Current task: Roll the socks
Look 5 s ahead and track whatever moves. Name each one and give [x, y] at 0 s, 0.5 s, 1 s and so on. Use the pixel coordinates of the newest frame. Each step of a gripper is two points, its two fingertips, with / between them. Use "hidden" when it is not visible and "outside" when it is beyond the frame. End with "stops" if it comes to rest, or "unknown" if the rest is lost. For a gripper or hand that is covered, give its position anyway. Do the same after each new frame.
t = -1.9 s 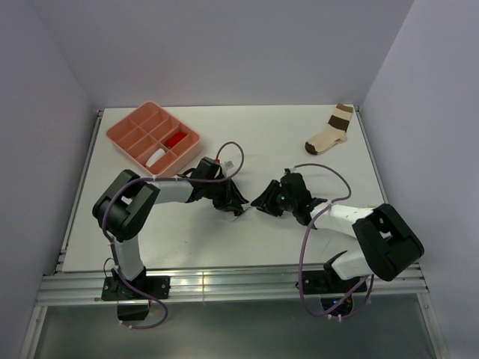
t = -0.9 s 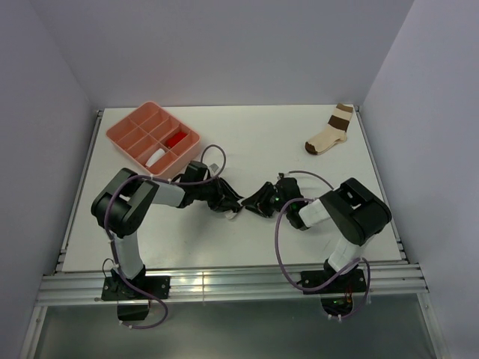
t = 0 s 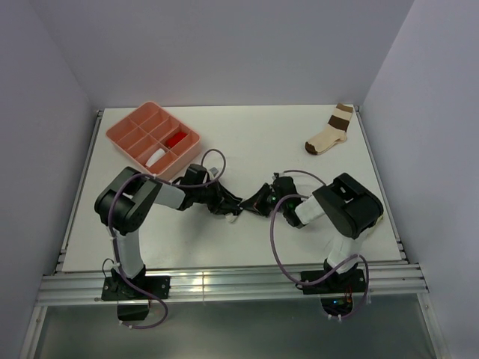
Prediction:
robot's left gripper: [239, 209]/[239, 209] [228, 202]/[238, 200] [243, 204]/[255, 210] [245, 206]/[255, 213] [246, 205]/[250, 208] [246, 209]/[246, 209] [236, 209]/[236, 209] [232, 206]/[232, 206] stops
robot's right gripper: [241, 205]/[241, 205] [248, 199]/[248, 199] [252, 203]/[252, 203] [251, 204]/[251, 204] [250, 205]/[250, 205] [248, 204]/[248, 204] [242, 182]/[250, 187] [246, 194]/[255, 200] [238, 200]/[246, 206] [232, 201]/[239, 206] [232, 204]/[232, 204]

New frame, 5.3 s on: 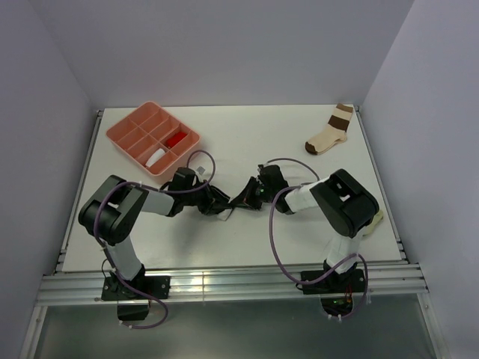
black striped sock: [220, 201] [226, 200] [230, 200] [230, 201] [229, 202] [226, 202] [225, 201] [225, 205] [232, 207] stops
robot's left gripper: [229, 207]/[229, 207] [220, 203]/[229, 199] [233, 205]/[244, 209] [241, 208]/[251, 215] [239, 207]/[248, 212] [233, 205]/[240, 209] [236, 210]/[236, 210] [234, 214]/[234, 214] [237, 212]/[237, 212] stops
robot's right gripper: [232, 204]/[232, 204] [238, 201]/[238, 201] [244, 202]/[244, 202] [245, 205]/[245, 205] [244, 205]/[244, 205] [242, 205]/[242, 205] [239, 206]/[239, 206] [235, 194]/[243, 199] [249, 186]/[257, 193] [248, 201]/[256, 208] [240, 206]/[247, 212]

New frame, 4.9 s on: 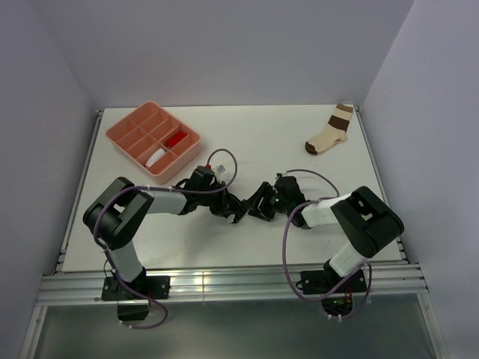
robot's left gripper: [240, 212]/[240, 212] [240, 214]/[240, 214] [233, 212]/[240, 210] [238, 205]/[249, 209] [240, 211]/[251, 217] [240, 210]/[249, 216] [243, 211]/[246, 213] [239, 212]/[241, 213] [237, 213]/[239, 214] [236, 209]/[238, 209] [235, 209]/[236, 209]
robot's right gripper: [241, 206]/[249, 212] [240, 208]/[242, 210] [242, 206]/[242, 206] [248, 201]/[249, 201] [250, 204]/[251, 204] [248, 205]/[249, 206] [247, 205]/[248, 206] [240, 202]/[246, 205] [244, 173]/[255, 183] [253, 192]/[263, 201] [242, 198]/[251, 206]

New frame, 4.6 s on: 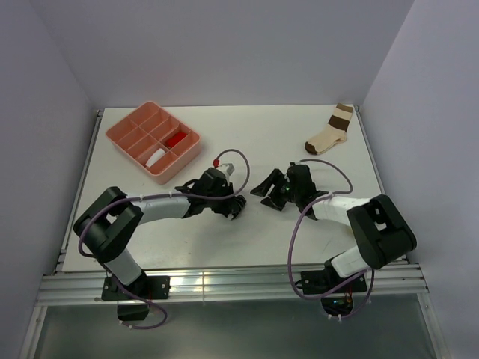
black striped sock: [236, 206] [234, 207] [232, 208] [232, 208] [237, 207] [241, 205] [242, 205] [240, 206] [233, 209] [221, 212] [220, 212]
robot's left gripper: [237, 209]/[238, 209] [234, 210]/[235, 209] [234, 210]/[235, 210] [234, 211]/[236, 210] [225, 205]/[236, 204] [239, 207]/[251, 211] [240, 208]/[251, 214] [242, 211]/[244, 212] [232, 216]/[233, 216] [226, 219]/[226, 219] [220, 216]/[221, 215]
robot's right gripper: [251, 192]/[261, 201] [241, 199]/[250, 207] [235, 199]/[242, 206] [238, 203]/[238, 203] [243, 201]/[243, 201] [248, 202]/[248, 202] [248, 203]/[248, 203] [247, 203]/[247, 203] [237, 199]/[244, 202] [242, 176]/[252, 183] [233, 192]/[244, 199]

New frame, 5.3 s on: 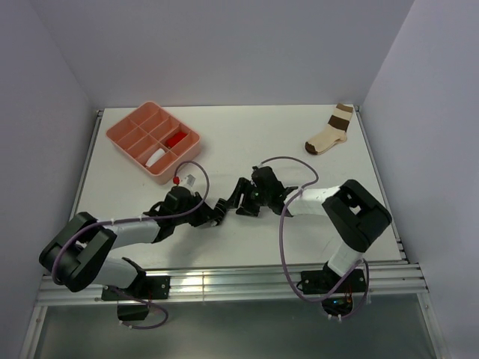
black striped sock: [219, 212] [220, 212] [222, 209] [224, 206] [226, 205] [227, 204] [224, 203] [221, 202] hidden hidden hidden
robot's left gripper: [218, 216]/[218, 215] [219, 216]/[220, 216] [216, 214]/[220, 212] [219, 209]/[229, 210] [226, 208]/[237, 212] [223, 206]/[234, 209] [218, 207]/[227, 209] [216, 208]/[222, 209] [210, 208]/[215, 209] [186, 171]/[191, 172] [151, 148]/[157, 149]
robot's right gripper: [224, 206]/[236, 211] [218, 207]/[225, 211] [223, 206]/[223, 206] [229, 203]/[230, 203] [229, 204]/[230, 204] [228, 204]/[229, 204] [225, 204]/[226, 204] [222, 201]/[225, 202] [247, 149]/[260, 159] [294, 135]/[309, 144] [295, 146]/[311, 153]

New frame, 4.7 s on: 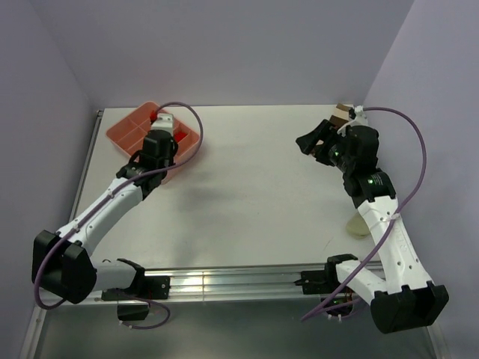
robot's left gripper: [162, 152]/[167, 152] [154, 152]/[159, 154] [162, 158]/[167, 160] [162, 162]/[167, 164] [160, 164]/[165, 166] [160, 165]/[164, 167] [161, 165]/[166, 167] [161, 164]/[167, 166] [161, 164]/[167, 166] [164, 165]/[169, 167] [161, 158]/[171, 161]
robot's right gripper: [298, 139]/[314, 147] [293, 148]/[308, 154] [294, 148]/[308, 154] [295, 148]/[308, 154] [295, 149]/[308, 156] [294, 152]/[307, 159] [295, 156]/[308, 163] [297, 156]/[310, 163] [296, 157]/[309, 163] stops

